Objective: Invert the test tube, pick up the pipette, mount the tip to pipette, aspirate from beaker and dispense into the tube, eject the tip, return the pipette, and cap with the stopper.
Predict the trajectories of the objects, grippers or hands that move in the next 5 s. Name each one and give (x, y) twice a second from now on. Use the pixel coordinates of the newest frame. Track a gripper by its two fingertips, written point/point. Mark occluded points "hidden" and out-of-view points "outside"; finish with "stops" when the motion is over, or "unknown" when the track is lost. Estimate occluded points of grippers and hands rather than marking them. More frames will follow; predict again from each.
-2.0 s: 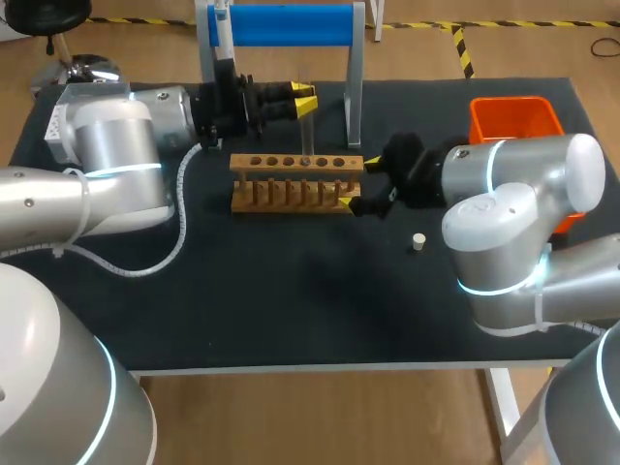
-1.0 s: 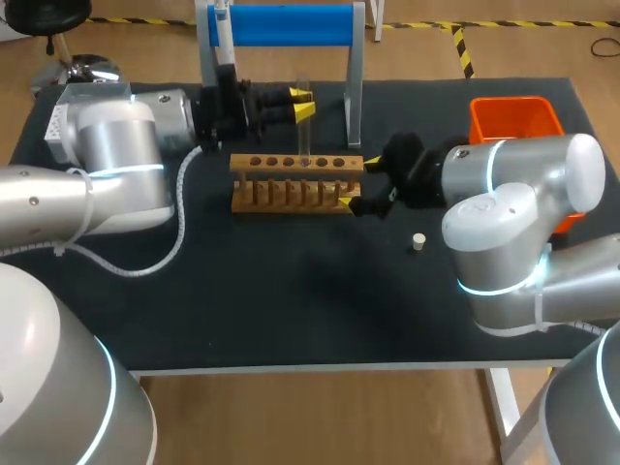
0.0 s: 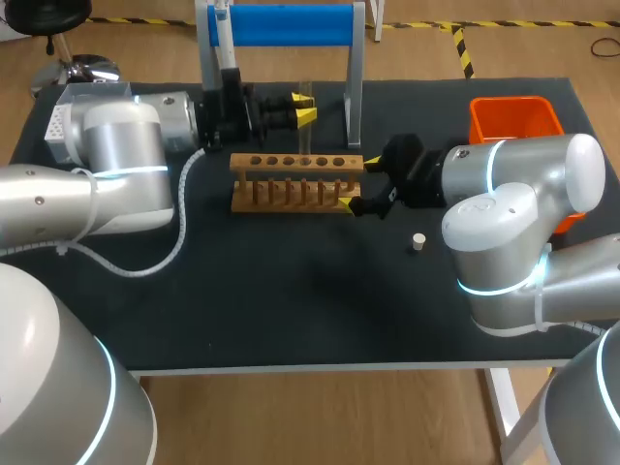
clear glass test tube: (305, 128) (305, 131) (304, 134) (304, 138) (303, 143) (304, 147) (305, 152) stops
robot's left gripper: (314, 103)/(316, 110) (314, 108)/(316, 115) (313, 111)/(315, 118) (312, 117)/(314, 123) (312, 122)/(314, 128) (310, 123)/(313, 132) (297, 108)/(304, 137) (227, 114)/(239, 143) (209, 119)/(224, 149) (166, 120)/(187, 145) (86, 135)/(119, 153)

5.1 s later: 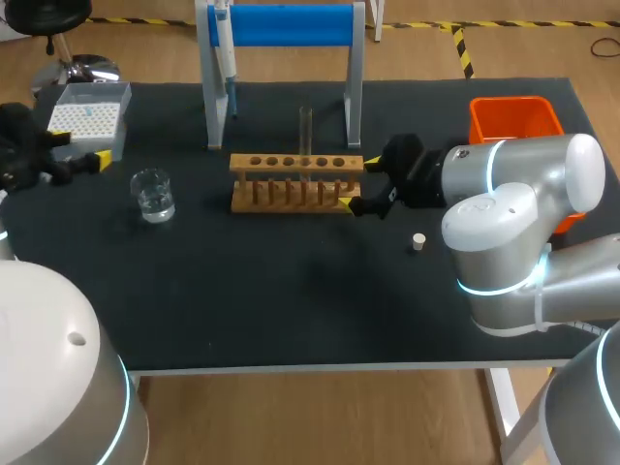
robot's left gripper: (73, 137)/(108, 153) (49, 136)/(90, 149) (62, 123)/(103, 133) (63, 117)/(105, 125) (63, 112)/(104, 118) (67, 107)/(97, 112) (73, 104)/(97, 108) (79, 105)/(96, 107) stops

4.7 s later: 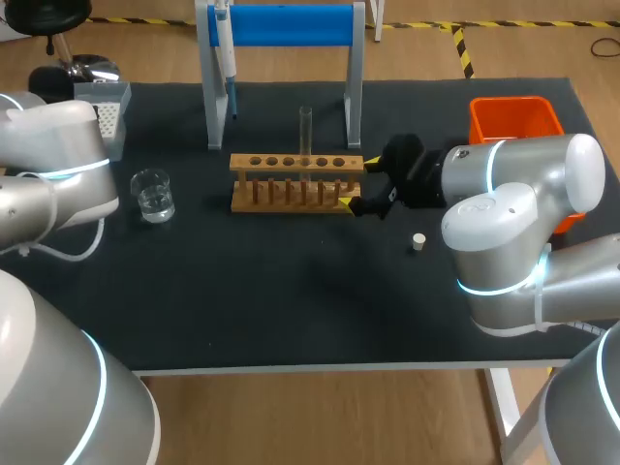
translucent blue pipette tip: hidden hidden hidden hidden hidden hidden hidden hidden hidden (122, 99) (159, 108)
robot's left gripper: (82, 107)/(94, 109) (82, 106)/(94, 108) (84, 106)/(94, 108) (88, 106)/(91, 107) (87, 102)/(90, 103) (85, 93)/(88, 93) (81, 81)/(84, 82) (87, 65)/(91, 66) (133, 74)/(136, 75) (120, 75)/(123, 77) (144, 81)/(147, 83)

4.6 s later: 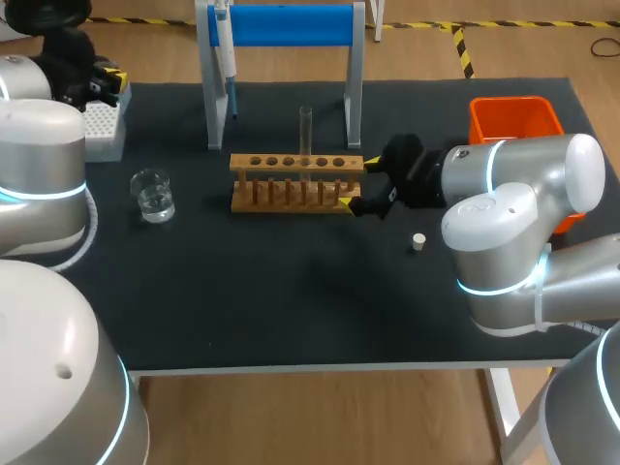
translucent blue pipette tip: (122, 99) (168, 111) (215, 123) (258, 133) (283, 138) (297, 140) (311, 142) stops
robot's left gripper: (120, 75)/(123, 76) (162, 87)/(165, 89) (226, 104)/(228, 106) (268, 115)/(270, 118) (309, 125)/(310, 127) (320, 125)/(321, 128) stops
robot's right gripper: (339, 202)/(361, 170) (339, 202)/(361, 170) (339, 202)/(361, 170) (339, 202)/(361, 170) (339, 202)/(361, 170) (339, 202)/(361, 170) (343, 195)/(365, 162) (364, 198)/(379, 160) (391, 196)/(393, 154) (397, 192)/(391, 149) (368, 184)/(362, 150)

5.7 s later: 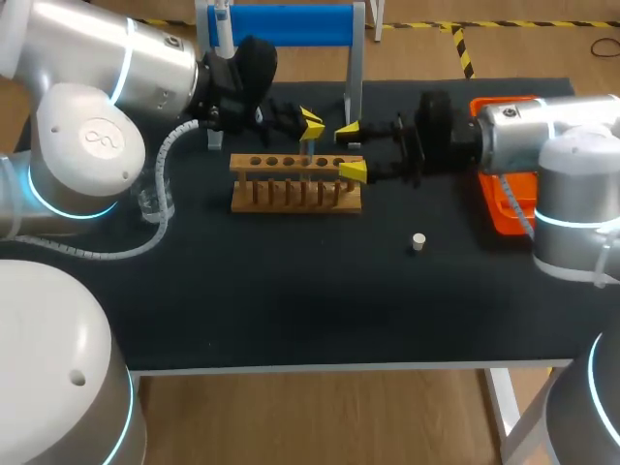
translucent blue pipette tip: (311, 142) (311, 142) (311, 142) (311, 142) (311, 142) (311, 142) (331, 157) (393, 178) (449, 194) (470, 204) (473, 207)
robot's left gripper: (321, 125)/(322, 128) (321, 125)/(322, 128) (321, 125)/(322, 128) (321, 125)/(322, 128) (321, 125)/(322, 128) (322, 126)/(323, 129) (317, 116)/(326, 138) (314, 109)/(330, 145) stops
robot's right gripper: (335, 168)/(331, 140) (318, 160)/(315, 136) (308, 156)/(305, 135) (303, 156)/(299, 138) (300, 155)/(298, 142) (300, 149)/(299, 146) (316, 161)/(315, 159) (378, 187)/(377, 184) (443, 201)/(442, 198) (460, 211)/(459, 209) (460, 215)/(459, 213)

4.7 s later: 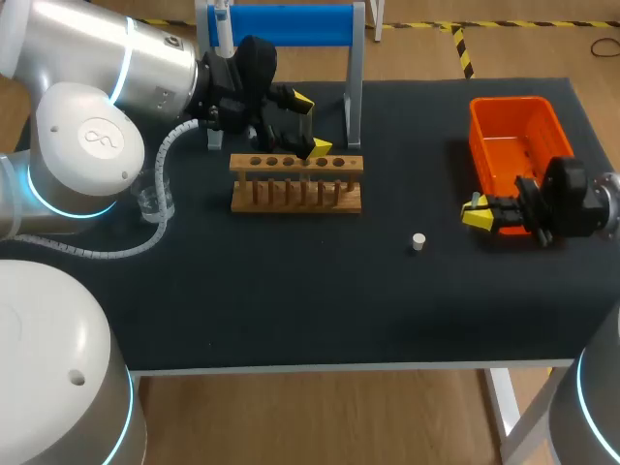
robot's left gripper: (314, 109)/(330, 145) (314, 109)/(330, 145) (240, 95)/(264, 125) (190, 76)/(223, 100) (184, 68)/(223, 87) (182, 59)/(225, 73) (183, 44)/(229, 55) (190, 40)/(237, 45) (200, 36)/(245, 39) (207, 33)/(241, 35) (209, 28)/(240, 29)

